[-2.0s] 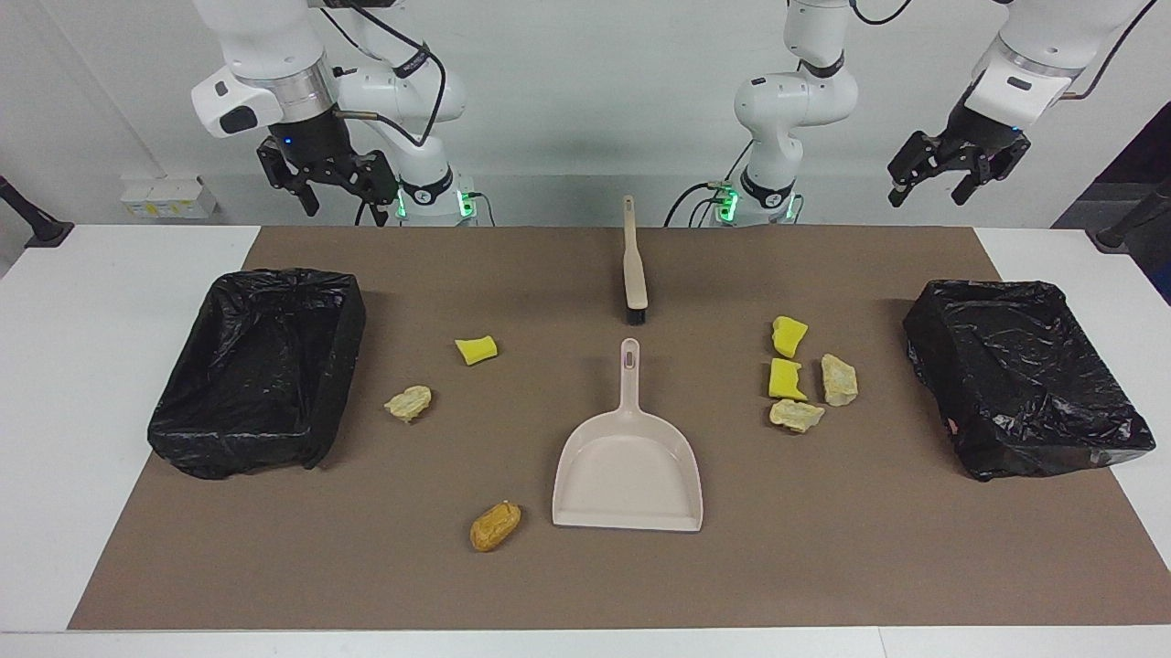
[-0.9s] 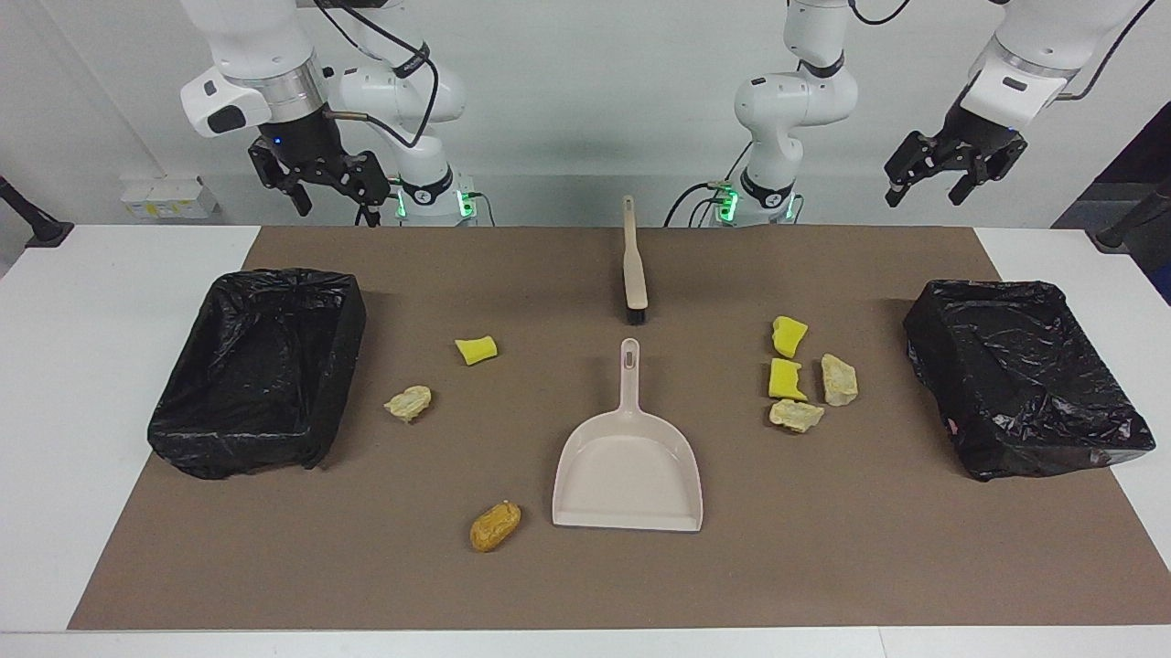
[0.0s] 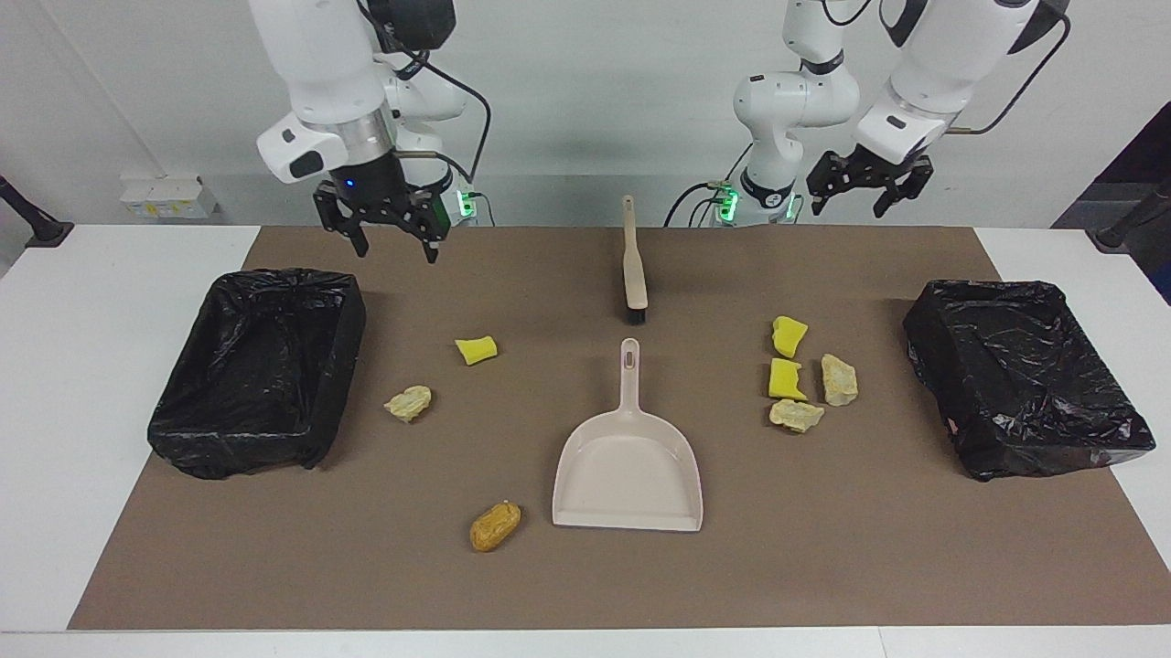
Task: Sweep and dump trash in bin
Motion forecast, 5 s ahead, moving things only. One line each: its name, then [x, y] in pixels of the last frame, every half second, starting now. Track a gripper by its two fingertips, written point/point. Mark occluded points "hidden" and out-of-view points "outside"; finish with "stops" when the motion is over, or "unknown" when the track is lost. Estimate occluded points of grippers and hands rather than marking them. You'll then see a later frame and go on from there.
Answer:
beige dustpan: [628, 461] [628, 461] [628, 461] [628, 461] [628, 461] [627, 461] [633, 458] [649, 448] [648, 431] [628, 414] [617, 406]
beige hand brush: [633, 267] [633, 267] [633, 267] hidden hidden hidden hidden [748, 284] [859, 309] [893, 343] [861, 358]
robot's left gripper: [820, 211]/[877, 212] [716, 222]/[768, 223] [655, 207]/[701, 209] [616, 217]/[658, 219] [603, 223]/[644, 225] [622, 227]/[635, 227] [648, 228]/[660, 228] [726, 225]/[739, 224] [835, 247]/[847, 246] [862, 290]/[874, 288] [835, 304]/[847, 302]
robot's right gripper: [365, 253]/[429, 259] [513, 339]/[572, 344] [591, 389]/[646, 393] [610, 392]/[663, 395] [604, 387]/[654, 391] [616, 387]/[633, 389] [613, 382]/[631, 381] [593, 384]/[608, 377] [578, 394]/[586, 381] [554, 402]/[555, 387] [546, 407]/[544, 392]

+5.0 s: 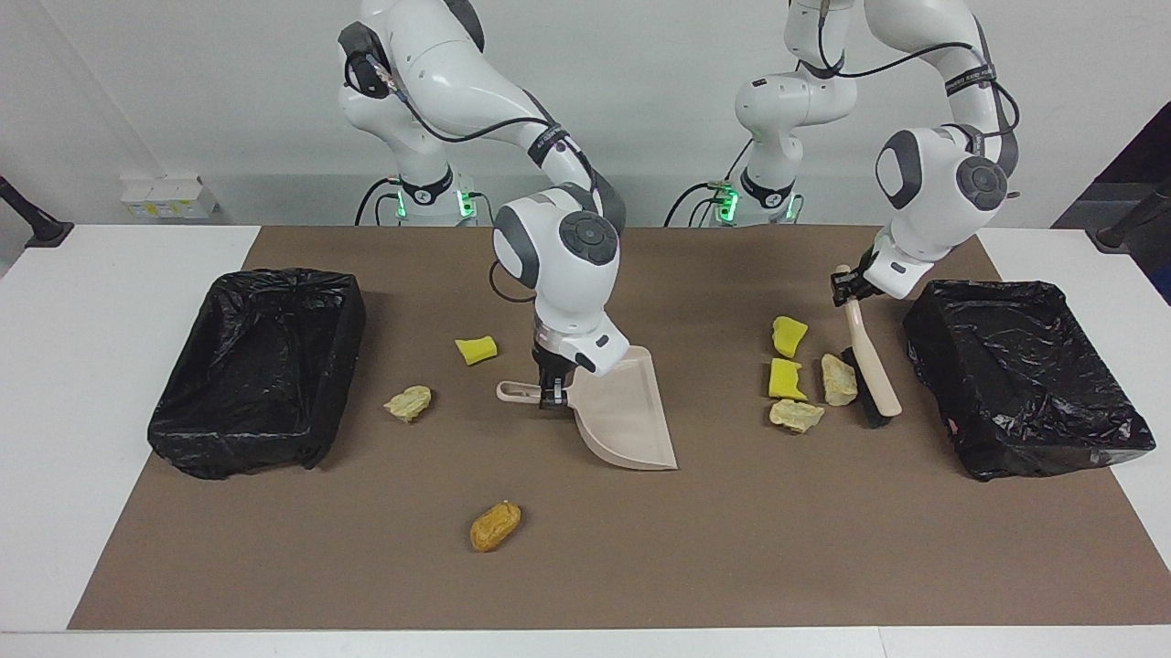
beige hand brush: [867, 356] [808, 369] [719, 362] [684, 355] [772, 323] [828, 297] [790, 305] [755, 333] [699, 355] [688, 351] [731, 382]
yellow sponge piece: [789, 334] [789, 334] [789, 334] [789, 334] [789, 334] [789, 334] [780, 339] [734, 364] [674, 380] [652, 379] [657, 383]
yellow sponge piece: [785, 378] [745, 387] [658, 380] [615, 401] stops
pale bread chunk: [838, 378] [779, 391] [686, 391] [651, 389] [655, 388] [659, 387] [661, 384] [661, 384] [640, 389] stops
pale bread chunk: [796, 415] [774, 429] [700, 445] stops
robot's left gripper: [839, 303]/[851, 301] [782, 317]/[794, 316] [701, 314]/[713, 315] [667, 303]/[679, 305] [748, 279]/[758, 274] [785, 256]/[793, 249] [746, 268]/[754, 262] [719, 289]/[729, 285] [669, 307]/[680, 306] [667, 297]/[680, 299] [723, 323]/[736, 324]

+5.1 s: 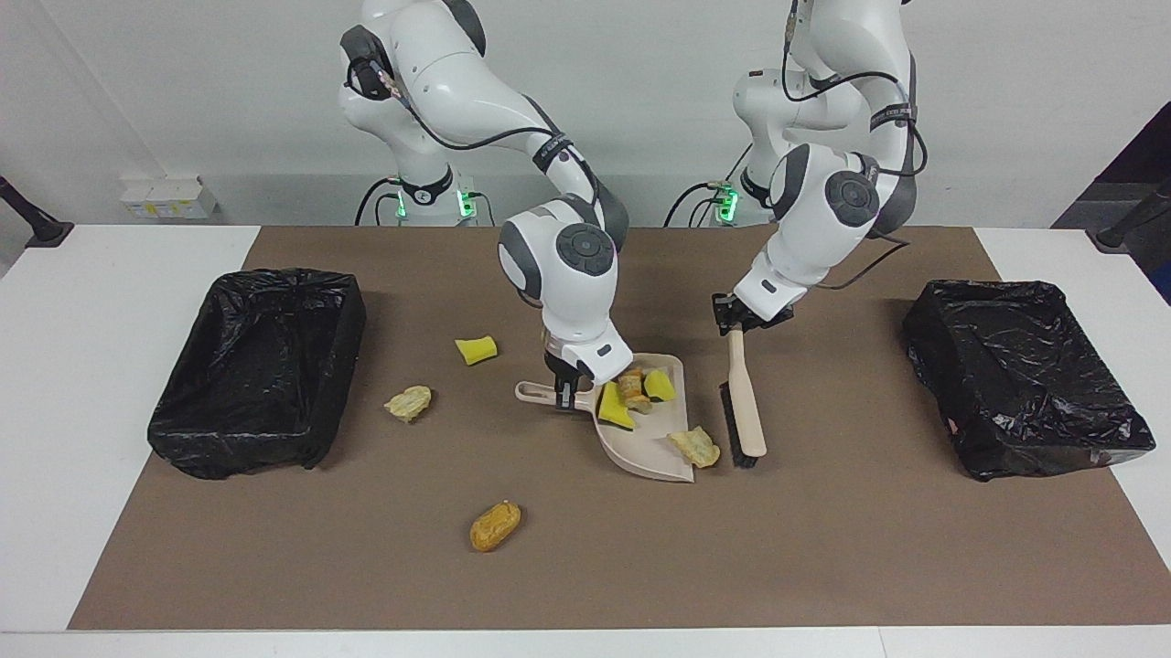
beige dustpan: [633, 413] [633, 414] [633, 416] [633, 419] [610, 411] [528, 376] [398, 342] [266, 302] [209, 283] [190, 300] [194, 329]
beige hand brush: [741, 389] [703, 385] [695, 376] [728, 356] [761, 333] [759, 315] [718, 303] [669, 308] stops
yellow sponge piece: [659, 384] [657, 384] [654, 384] [656, 390] [636, 384] [556, 346] [430, 313] [296, 273] [243, 257] [229, 273] [255, 307]
yellow sponge piece: [615, 408] [615, 408] [615, 409] [612, 412] [588, 404] [504, 367] [375, 337] [239, 299] [183, 280] [166, 292] [191, 318]
pale bread chunk: [633, 389] [633, 389] [632, 389] [629, 391] [607, 382] [527, 346] [401, 319] [267, 282] [213, 264] [197, 277] [227, 305]
pale bread chunk: [693, 446] [670, 433] [655, 426] [650, 426] [629, 420] [546, 384] [415, 353] [279, 310] [223, 291] [209, 308] [228, 340]
robot's left gripper: [724, 334]/[737, 335] [693, 336]/[706, 338] [675, 321]/[688, 323] [705, 299]/[718, 300] [742, 269]/[755, 269] [736, 258]/[749, 257] [693, 250]/[706, 249] [647, 260]/[659, 260] [643, 259]/[655, 258] [641, 263]/[659, 261] [636, 265]/[673, 262]
robot's right gripper: [562, 410]/[564, 394] [562, 409]/[564, 394] [562, 410]/[563, 395] [559, 415]/[561, 400] [542, 413]/[545, 397] [447, 363]/[452, 348] [300, 339]/[308, 323] [164, 300]/[173, 286] [104, 263]/[113, 249] [78, 276]/[88, 262] [92, 304]/[102, 289]

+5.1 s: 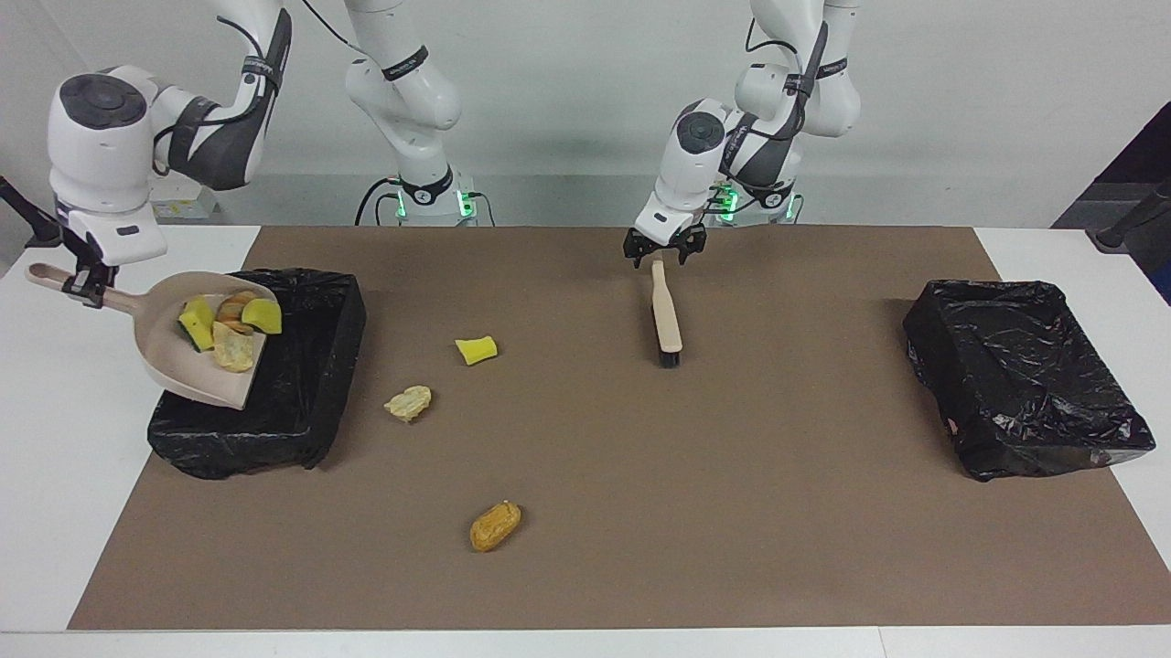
beige dustpan: [196, 334] [196, 338] [177, 310] [172, 282] [237, 288] [366, 350] [489, 430] [558, 482] [633, 493] [690, 483] [701, 479]
yellow sponge piece: [262, 314] [298, 338] [297, 334] [298, 333] [298, 333] hidden [298, 333] stops
yellow sponge piece: [198, 324] [226, 334] [253, 341] [276, 355] stops
pale bread chunk: [234, 311] [263, 329] [270, 330] stops
pale bread chunk: [232, 347] [272, 369] [272, 373] [263, 378] stops
robot's left gripper: [637, 267]/[677, 263] [681, 282]/[726, 276] [773, 281]/[821, 275] [836, 260]/[889, 252] [882, 260]/[938, 249] [899, 251]/[957, 241] stops
robot's right gripper: [92, 306]/[101, 291] [107, 308]/[114, 291] [93, 270]/[98, 251] [63, 213]/[70, 195] [142, 237]/[154, 223] [295, 278]/[313, 269] [430, 348]/[449, 342] [529, 396]/[549, 394] [620, 410]/[638, 409] [663, 408]/[681, 406] [672, 404]/[690, 402]

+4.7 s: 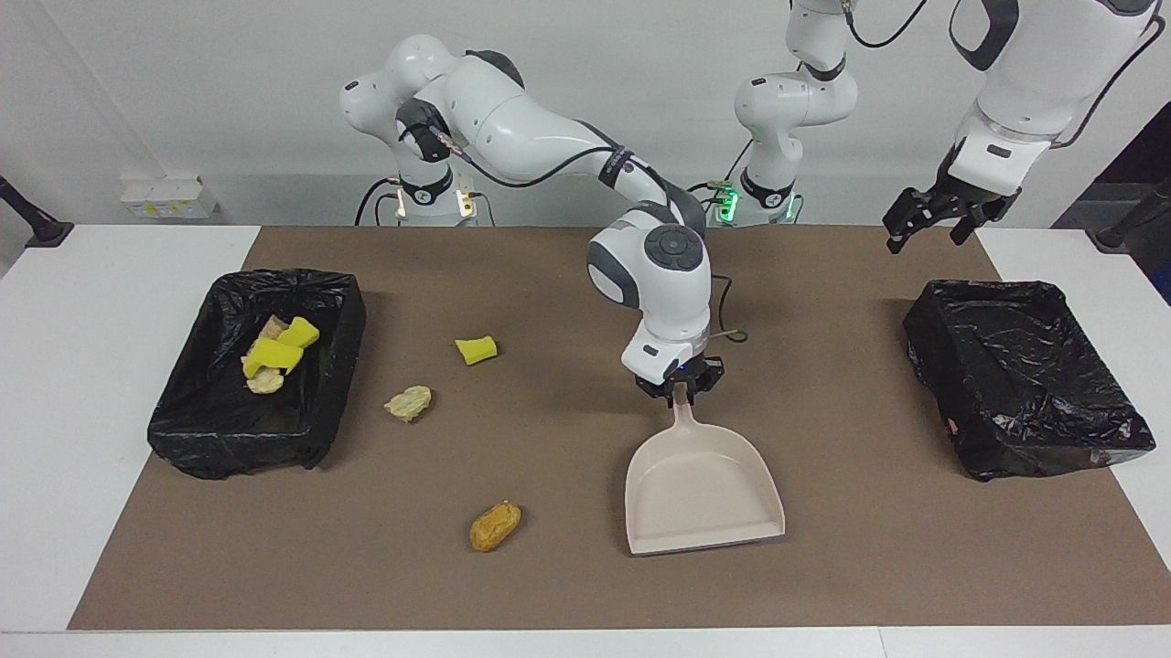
beige dustpan: [701, 479] [701, 479] [702, 479] [703, 479] [703, 479] [703, 479] [703, 479] [696, 480] [700, 479] [752, 471] [778, 428]
beige hand brush: hidden hidden hidden [664, 303] [664, 303] [664, 303] [664, 303] [664, 303] [652, 304] [601, 306] [510, 314]
robot's left gripper: [897, 248]/[955, 239] [898, 248]/[956, 239] [898, 248]/[956, 239] [892, 270]/[951, 264] [783, 324]/[840, 320] [673, 367]/[726, 368] [650, 381]/[701, 381] [653, 382]/[682, 382] [671, 381]/[689, 381] [741, 364]/[761, 367] [828, 329]/[847, 339]
robot's right gripper: [671, 405]/[688, 403] [672, 403]/[690, 401] [664, 391]/[694, 388] [654, 327]/[697, 324] [648, 276]/[691, 273] [637, 266]/[674, 264] [635, 260]/[668, 257] [643, 259]/[669, 257] [648, 261]/[661, 260] [604, 256]/[617, 257] [519, 253]/[532, 257]

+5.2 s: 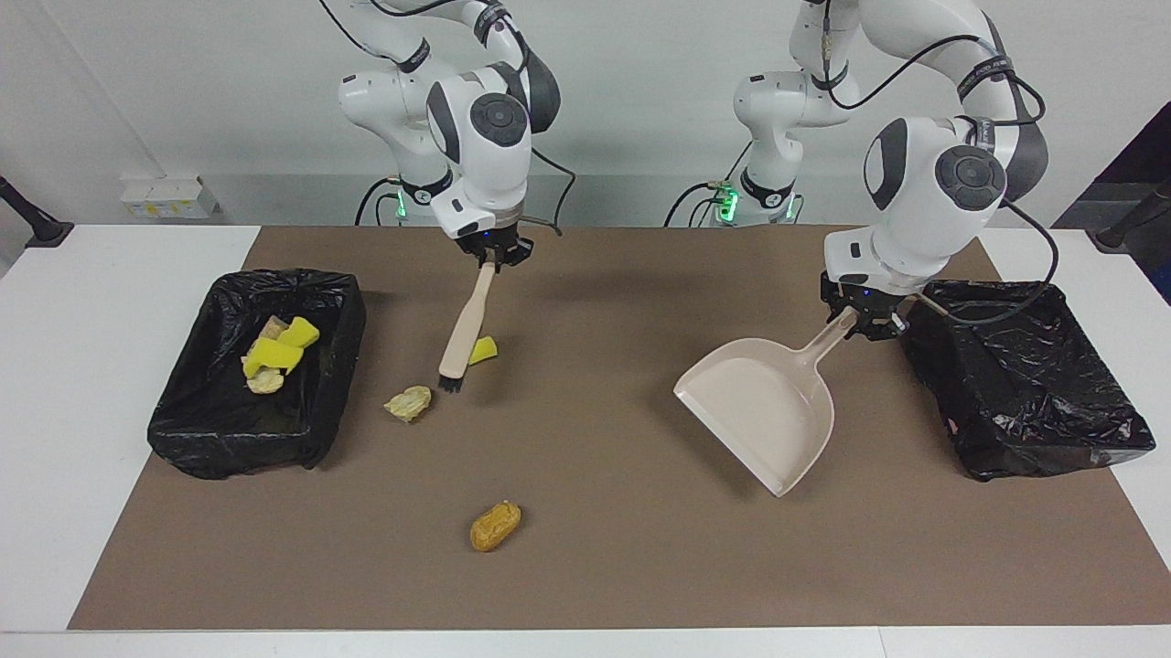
beige dustpan: [768, 404] [715, 375] [703, 375] [676, 361] [671, 354] [671, 346] [670, 344] [666, 341] [664, 340] [666, 347] [670, 358]
beige hand brush: [468, 324] [395, 347] [396, 358] [430, 358] [522, 356] [523, 344] [491, 321] [507, 308] [569, 334] [589, 349] [575, 367]
yellow sponge piece: [476, 349] [476, 349] [476, 349] [481, 348] [533, 337] [537, 339] [538, 340] [538, 340] [594, 358] [648, 370] [670, 378]
pale bread chunk: [408, 402] [408, 402] [409, 401] [428, 395] [530, 395] [550, 396] [554, 397] [554, 397] [564, 404] [581, 413] [585, 410]
robot's left gripper: [833, 320]/[848, 333] [788, 314]/[800, 327] [780, 314]/[792, 327] [753, 307]/[763, 320] [749, 304]/[758, 317] [749, 295]/[758, 308] [749, 297]/[758, 310] [743, 298]/[750, 311] stops
robot's right gripper: [478, 268]/[492, 272] [411, 287]/[425, 291] [406, 299]/[420, 302] [436, 300]/[450, 302] [526, 303]/[539, 304] [535, 290]/[548, 291] [497, 261]/[510, 264] [522, 244]/[534, 248] [579, 282]/[591, 284] [635, 265]/[647, 265] [569, 307]/[583, 306]

